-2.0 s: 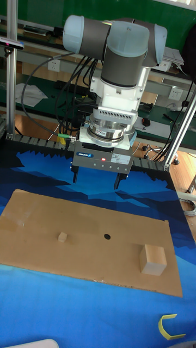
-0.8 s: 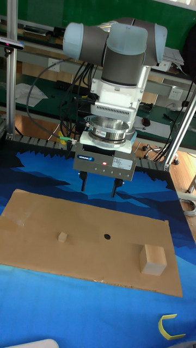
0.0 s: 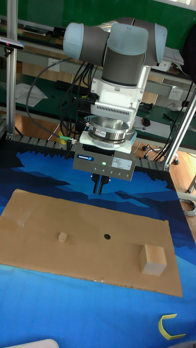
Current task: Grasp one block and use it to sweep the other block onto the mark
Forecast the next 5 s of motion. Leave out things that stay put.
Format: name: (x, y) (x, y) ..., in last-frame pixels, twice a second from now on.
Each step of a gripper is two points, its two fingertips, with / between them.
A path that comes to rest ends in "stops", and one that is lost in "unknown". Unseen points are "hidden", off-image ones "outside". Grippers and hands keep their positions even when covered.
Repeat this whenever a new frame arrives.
parallel gripper with black fingers: (95, 194)/(100, 194) (95, 194)/(100, 194) (95, 194)/(100, 194) (95, 194)/(100, 194) (96, 193)/(100, 194) (96, 193)/(100, 194) (96, 193)/(101, 194) (97, 193)/(101, 194) (98, 192)/(102, 193) (97, 188)/(101, 189) (95, 187)/(99, 188)

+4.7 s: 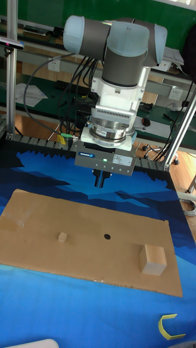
parallel gripper with black fingers: (96, 187)/(101, 188) (94, 186)/(98, 187) (93, 188)/(97, 189) (98, 200)/(102, 201) (124, 225)/(129, 226) (152, 248)/(156, 249) (159, 251)/(163, 252) (162, 253)/(170, 255) (149, 255)/(174, 258) (146, 256)/(172, 261) (142, 256)/(170, 263)

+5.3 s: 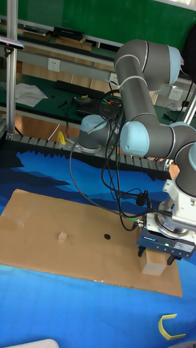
large wooden block: (153, 260) (153, 260) (153, 259) (152, 258) (142, 254) (106, 239) (87, 229) (78, 223) (64, 223) (49, 224) (38, 226)
parallel gripper with black fingers: (140, 257)/(169, 265) (141, 256)/(168, 263) (143, 256)/(167, 262) (141, 254)/(165, 260) (131, 249)/(156, 255) (95, 235)/(119, 240) (76, 225)/(100, 229) (67, 220)/(91, 223) (52, 220)/(76, 224) (38, 220)/(61, 225) (27, 221)/(50, 227)

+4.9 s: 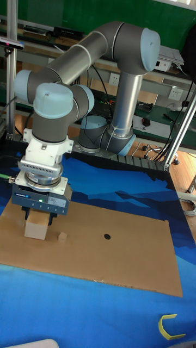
large wooden block: (37, 224) (40, 231) (45, 234) (50, 235) (55, 235) (63, 229) (67, 230) (67, 233) (68, 232) (73, 232) (81, 232)
small wooden cube: (62, 237) (62, 237) (62, 237) (65, 237) (68, 238) (75, 237) (79, 236) (81, 236) (86, 237) (89, 237) (93, 237)
parallel gripper with black fingers: (26, 220)/(49, 225) (29, 227)/(52, 232) (34, 231)/(57, 235) (40, 232)/(62, 235) (45, 231)/(67, 235) (52, 227)/(74, 228) (56, 228)/(78, 228) (56, 231)/(79, 231) (56, 230)/(79, 231) (61, 229)/(84, 231) (70, 228)/(92, 230)

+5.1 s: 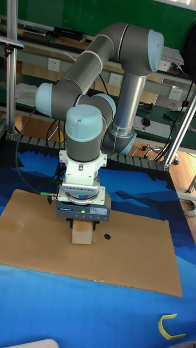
large wooden block: (82, 231) (71, 231) (60, 230) (55, 234) (57, 237) (82, 241) (86, 240) (85, 239) (84, 238) (84, 237) (85, 235)
parallel gripper with black fingers: (72, 228)/(93, 230) (61, 227)/(83, 231) (50, 226)/(73, 231) (44, 229)/(68, 234) (47, 232)/(71, 238) (71, 236)/(94, 240) (75, 236)/(99, 240) (74, 235)/(97, 238) (74, 234)/(97, 237) (74, 233)/(96, 237) (75, 231)/(97, 235)

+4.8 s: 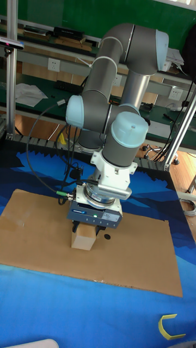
large wooden block: (84, 236) (86, 234) (88, 231) (91, 232) (93, 233) (95, 232) (96, 231) (97, 230) stops
small wooden cube: hidden hidden (99, 235) (102, 236) (104, 236) (106, 236) (107, 236) stops
parallel gripper with black fingers: (74, 232)/(96, 236) (76, 229)/(98, 234) (78, 226)/(99, 233) (82, 226)/(102, 234) (84, 227)/(104, 234) (85, 226)/(106, 233) (87, 226)/(108, 232) (87, 225)/(108, 231) (88, 225)/(109, 230) stops

